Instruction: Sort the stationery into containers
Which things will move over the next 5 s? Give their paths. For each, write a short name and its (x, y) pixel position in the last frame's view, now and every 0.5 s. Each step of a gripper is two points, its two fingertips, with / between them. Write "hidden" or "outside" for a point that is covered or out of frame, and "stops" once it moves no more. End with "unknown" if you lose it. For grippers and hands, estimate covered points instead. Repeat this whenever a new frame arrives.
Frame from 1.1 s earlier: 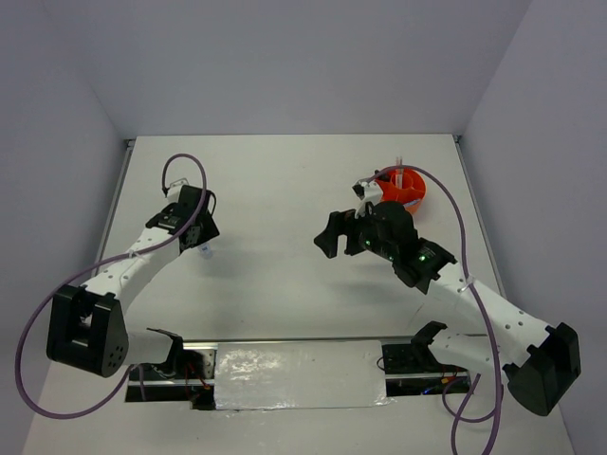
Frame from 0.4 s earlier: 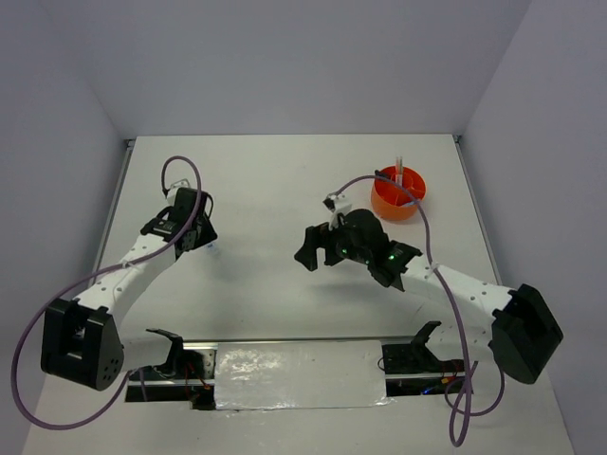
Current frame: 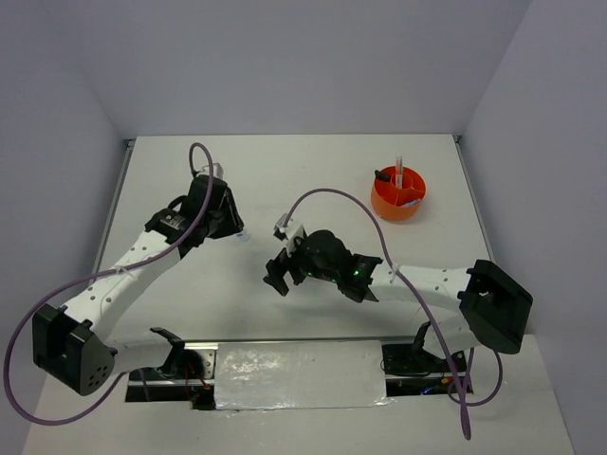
small clear bottle with blue cap: (238, 232) hidden hidden hidden hidden (317, 202) (365, 177) (385, 168) (385, 168) (384, 174) (382, 181)
robot's left gripper: (229, 226)/(241, 223) (261, 230)/(273, 230) (264, 232)/(276, 232) (264, 232)/(276, 234) (254, 229)/(278, 234) (219, 186)/(257, 184) (184, 233)/(221, 239) (200, 244)/(233, 254) (207, 243)/(239, 255) stops
robot's right gripper: (264, 277)/(283, 252) (259, 253)/(277, 229) (262, 246)/(276, 229) (263, 244)/(275, 228) (264, 243)/(271, 233) (304, 211)/(313, 206) (375, 173)/(386, 173) (380, 168)/(391, 168) (382, 169)/(393, 168) (381, 176)/(392, 174) (379, 182)/(389, 181)

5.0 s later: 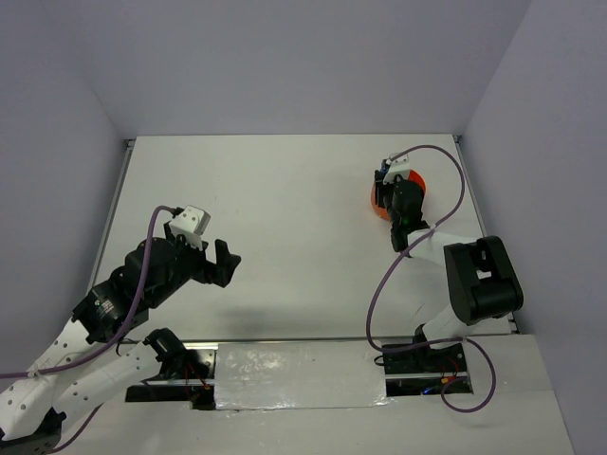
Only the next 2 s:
robot's left gripper: (209, 244)/(240, 257) (209, 243)/(240, 257) (188, 237)/(223, 240) (142, 242)/(179, 231) (124, 249)/(162, 235)
robot's right gripper: (379, 182)/(390, 181) (377, 180)/(394, 177) (385, 161)/(419, 161) (401, 201)/(437, 202) (422, 240)/(461, 238)

